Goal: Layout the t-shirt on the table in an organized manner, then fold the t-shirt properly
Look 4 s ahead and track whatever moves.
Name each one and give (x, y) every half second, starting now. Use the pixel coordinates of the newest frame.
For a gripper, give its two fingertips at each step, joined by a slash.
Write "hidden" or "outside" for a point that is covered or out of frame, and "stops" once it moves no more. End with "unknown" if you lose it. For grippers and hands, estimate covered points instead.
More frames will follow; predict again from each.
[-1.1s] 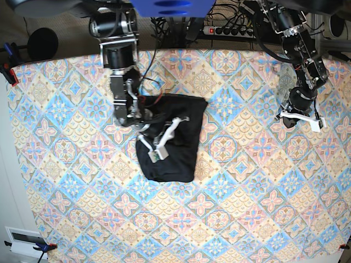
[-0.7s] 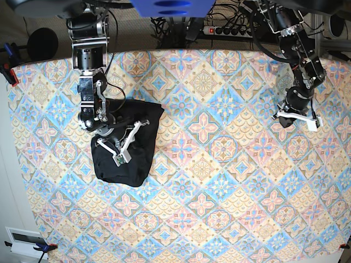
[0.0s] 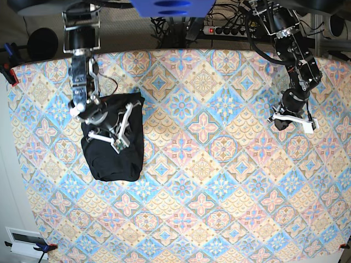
robot's left gripper: (278, 130)/(278, 130) (275, 131)/(275, 131) (276, 133)/(276, 133) (307, 107)/(307, 107) (322, 45)/(322, 45) (295, 4)/(295, 4) (262, 6)/(261, 6) (235, 18)/(235, 18) (222, 30)/(222, 30)
robot's right gripper: (127, 131)/(127, 131) (130, 114)/(130, 114) (131, 112)/(131, 112) (90, 87)/(90, 87) (69, 43)/(69, 43) outside (106, 0)/(106, 0) (112, 12)/(112, 12) (105, 20)/(105, 20)

